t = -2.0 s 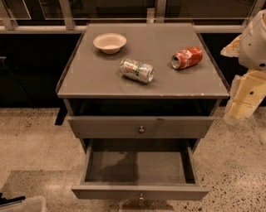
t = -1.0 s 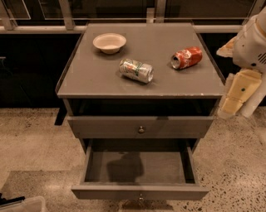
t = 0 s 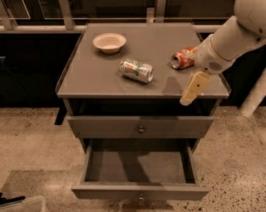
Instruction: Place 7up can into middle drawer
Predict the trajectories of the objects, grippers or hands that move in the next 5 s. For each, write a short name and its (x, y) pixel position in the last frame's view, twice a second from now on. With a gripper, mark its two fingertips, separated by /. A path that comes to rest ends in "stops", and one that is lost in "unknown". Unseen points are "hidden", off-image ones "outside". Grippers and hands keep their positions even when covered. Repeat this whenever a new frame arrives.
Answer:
silver and green 7up can: (137, 71) (137, 71) (137, 71) (135, 70) (130, 68) (129, 68) (129, 68) (131, 69) (138, 72) (147, 77) (152, 96)
robot gripper: (184, 103)/(186, 54) (166, 94)/(167, 53) (149, 88)/(151, 52) (138, 86)/(139, 54) (134, 87)/(136, 58) (132, 83)/(135, 60) (133, 80)/(136, 62) (136, 81)/(138, 62) (143, 85)/(146, 67) (152, 92)/(156, 73) (155, 113)/(162, 92)

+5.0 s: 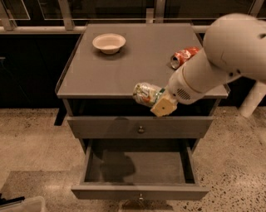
silver and green 7up can: (152, 96) (153, 115) (155, 126) (156, 137) (155, 144) (154, 150) (153, 155) (155, 161) (158, 166) (161, 169) (162, 166)
robot gripper: (155, 113)/(162, 92) (154, 133)/(164, 113) (155, 144)/(165, 123) (155, 154)/(168, 135) (154, 161)/(167, 142) (152, 166)/(165, 149) (150, 170)/(163, 155) (151, 176)/(166, 162) (154, 180)/(168, 168) (156, 181)/(170, 171) (158, 178)/(171, 169)

